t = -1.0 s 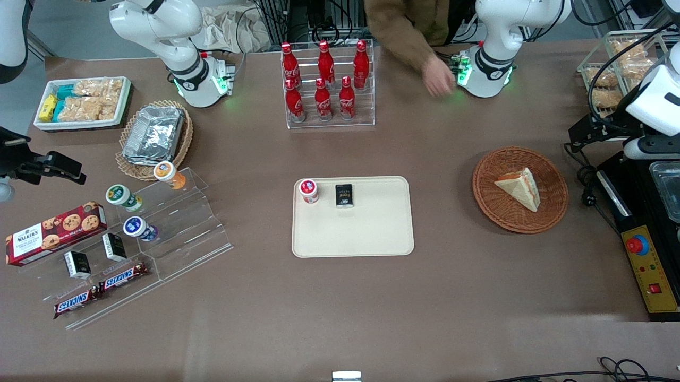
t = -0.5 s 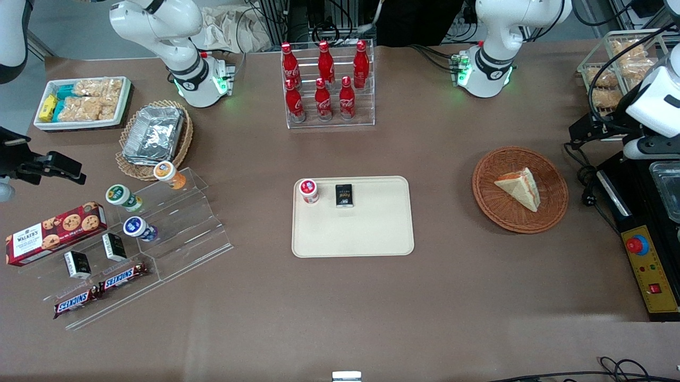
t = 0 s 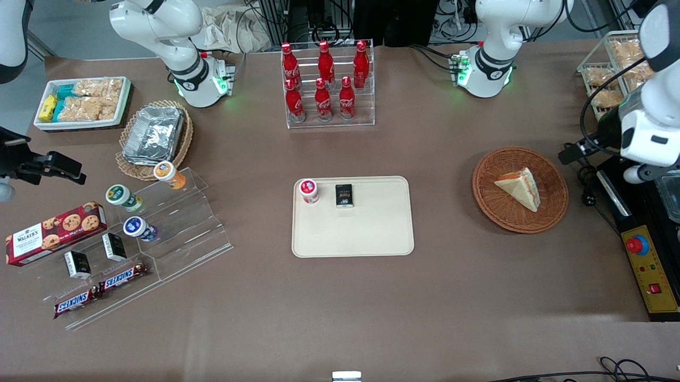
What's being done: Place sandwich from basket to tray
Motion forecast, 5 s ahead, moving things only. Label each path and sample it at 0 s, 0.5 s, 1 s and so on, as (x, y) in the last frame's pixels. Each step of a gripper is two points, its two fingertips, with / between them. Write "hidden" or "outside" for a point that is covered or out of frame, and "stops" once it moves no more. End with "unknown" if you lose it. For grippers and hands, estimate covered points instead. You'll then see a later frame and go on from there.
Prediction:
triangular sandwich: (520, 188) (520, 188) (520, 188) (520, 188) (520, 188) (521, 184) (522, 178) (524, 172) (489, 177) (418, 193) (400, 206)
right gripper: (560, 153)/(564, 162) (542, 169)/(548, 179) (532, 177)/(538, 187) (527, 179)/(534, 191) (523, 182)/(530, 194) (519, 178)/(530, 190) (517, 170)/(532, 179) (514, 161)/(535, 169) (479, 168)/(500, 174) (411, 189)/(427, 194) (393, 204)/(408, 208)

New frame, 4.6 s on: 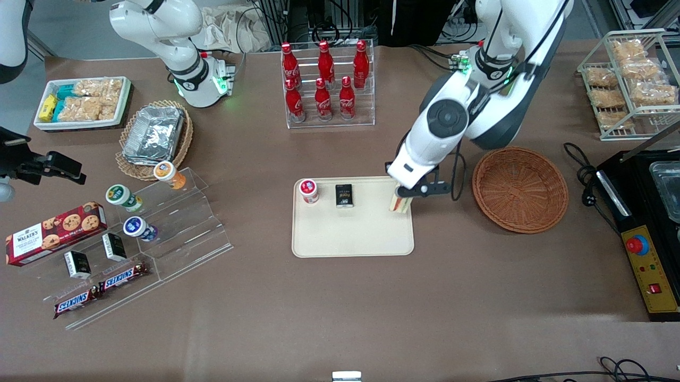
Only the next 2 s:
triangular sandwich: (402, 196) (399, 209) (396, 221) stops
right gripper: (395, 194)/(410, 198) (392, 207)/(408, 211) (388, 220)/(405, 224) (383, 224)/(407, 230) (403, 214)/(431, 223)

